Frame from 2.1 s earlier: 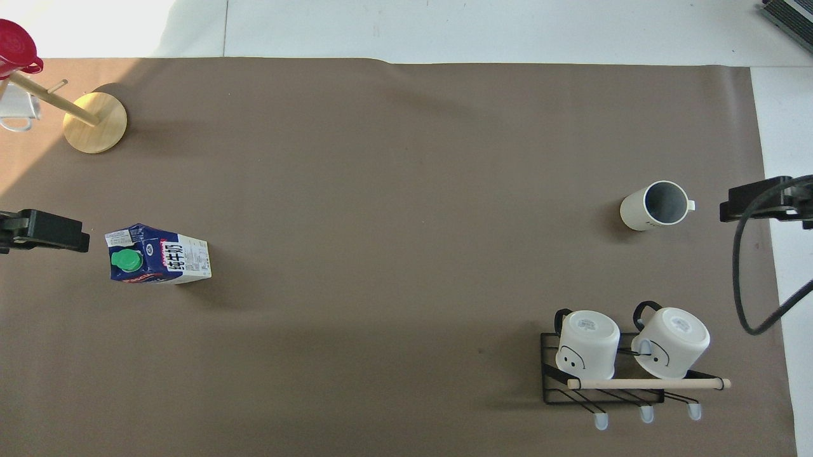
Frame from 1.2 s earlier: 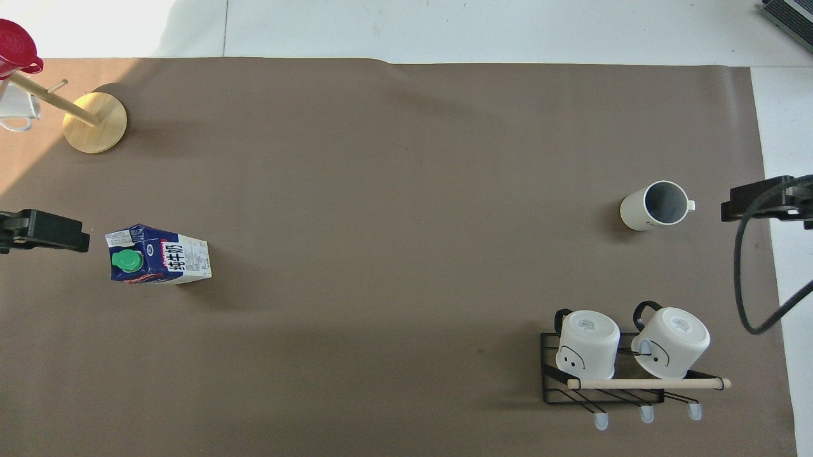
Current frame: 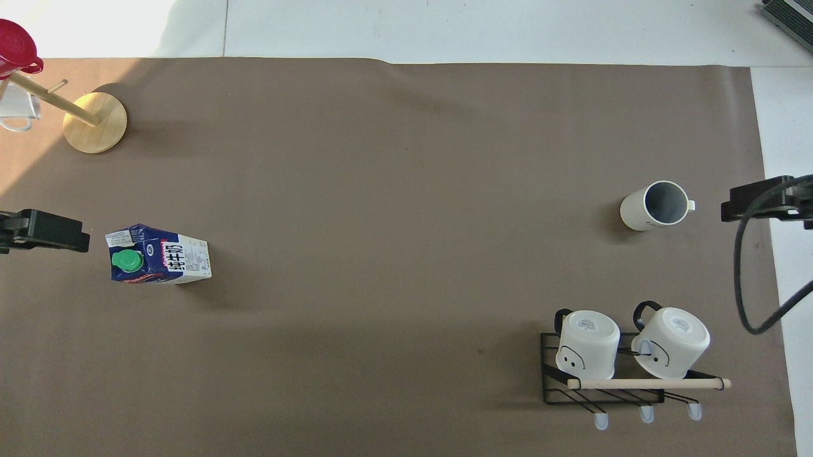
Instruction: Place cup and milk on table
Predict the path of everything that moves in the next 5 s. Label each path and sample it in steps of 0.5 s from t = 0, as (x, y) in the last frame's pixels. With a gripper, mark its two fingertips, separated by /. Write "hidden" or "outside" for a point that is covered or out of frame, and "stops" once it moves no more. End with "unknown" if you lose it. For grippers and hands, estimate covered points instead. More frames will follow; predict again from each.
robot's right gripper: (806, 218)/(728, 211) (806, 218)/(728, 211) (806, 218)/(728, 211) (806, 218)/(728, 211) (806, 218)/(729, 211) (805, 217)/(728, 211) (805, 214)/(728, 208) (806, 214)/(728, 207) (797, 199)/(721, 192) (763, 168)/(695, 161) (729, 183)/(671, 175)

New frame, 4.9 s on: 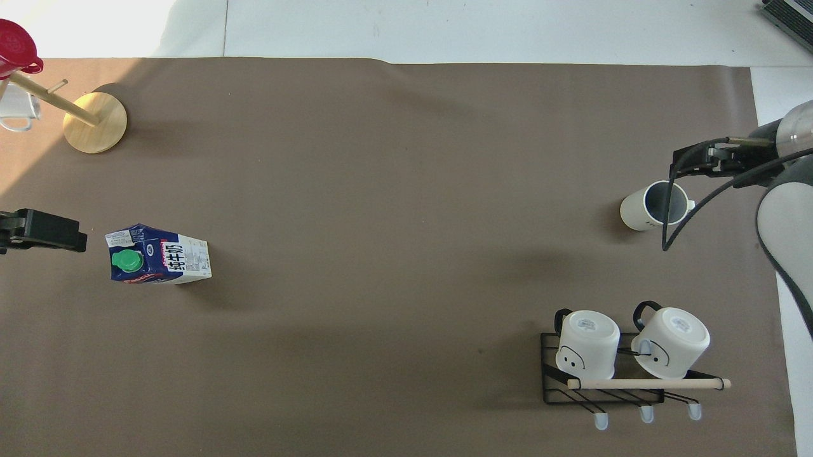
white cup with gray interior: (656, 206) (656, 206) (656, 206) (656, 206) (656, 206) (656, 206) (656, 206) (656, 206) (616, 194) (570, 192) hidden
robot's left gripper: (77, 242)/(2, 245) (77, 242)/(2, 245) (77, 242)/(2, 245) (79, 242)/(4, 245) (80, 243)/(5, 246) (104, 248)/(35, 250) (128, 252)/(64, 255) (142, 253)/(82, 255) (156, 249)/(99, 252) (160, 247)/(105, 250) (157, 247)/(110, 249)
robot's right gripper: (734, 179)/(674, 171) (718, 198)/(665, 188) (706, 213)/(656, 204) (687, 213)/(638, 207) (663, 203)/(614, 200) (664, 204)/(618, 200) (651, 209)/(615, 207) (632, 208)/(630, 208) (581, 185)/(579, 185) (502, 195)/(500, 195) (432, 227)/(430, 227)

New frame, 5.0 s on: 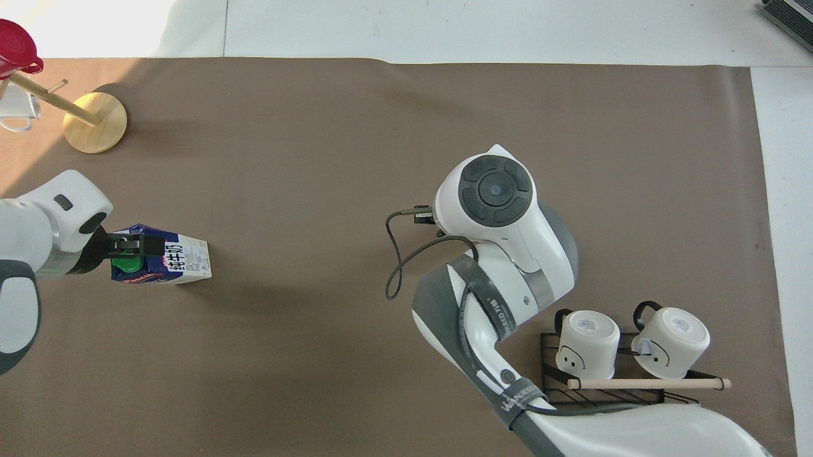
blue milk carton with green cap: (158, 255) (158, 255) (157, 255) (154, 250) (161, 247) (203, 250) (244, 259) (277, 266) (320, 263) (329, 263) (329, 263)
robot's left gripper: (157, 247)/(110, 249) (154, 247)/(118, 249) (153, 247)/(121, 249) (147, 241)/(117, 242) (153, 235)/(120, 238) (199, 239)/(166, 244) (258, 253)/(225, 258) (302, 257)/(270, 261) (325, 253)/(294, 256) (336, 255)/(306, 258) (343, 255)/(300, 259)
robot's right gripper: (429, 229)/(427, 229) (405, 251)/(403, 251) (396, 262)/(394, 262) (398, 265)/(395, 265) (408, 249)/(385, 248) (486, 224)/(431, 213) (625, 197)/(562, 183) (737, 197)/(666, 186) (775, 213)/(698, 200) stops

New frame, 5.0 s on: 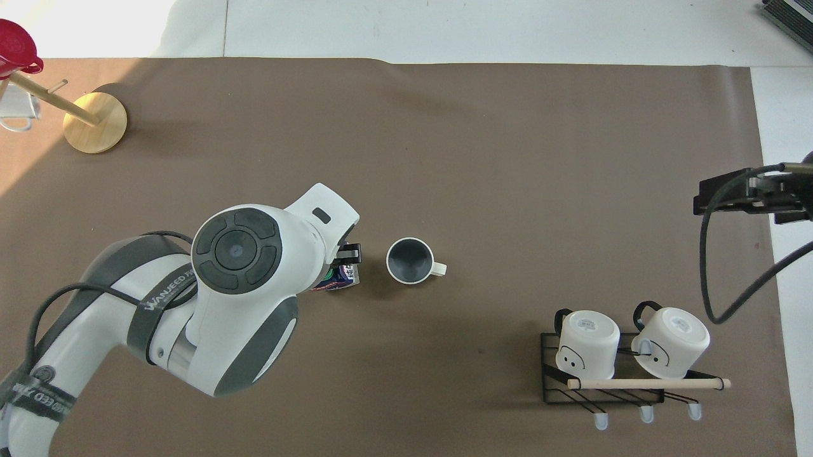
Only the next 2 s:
robot's left gripper: (342, 255)/(301, 259) (348, 251)/(293, 256) (304, 234)/(241, 236) (197, 226)/(128, 225) (131, 235)/(59, 232)

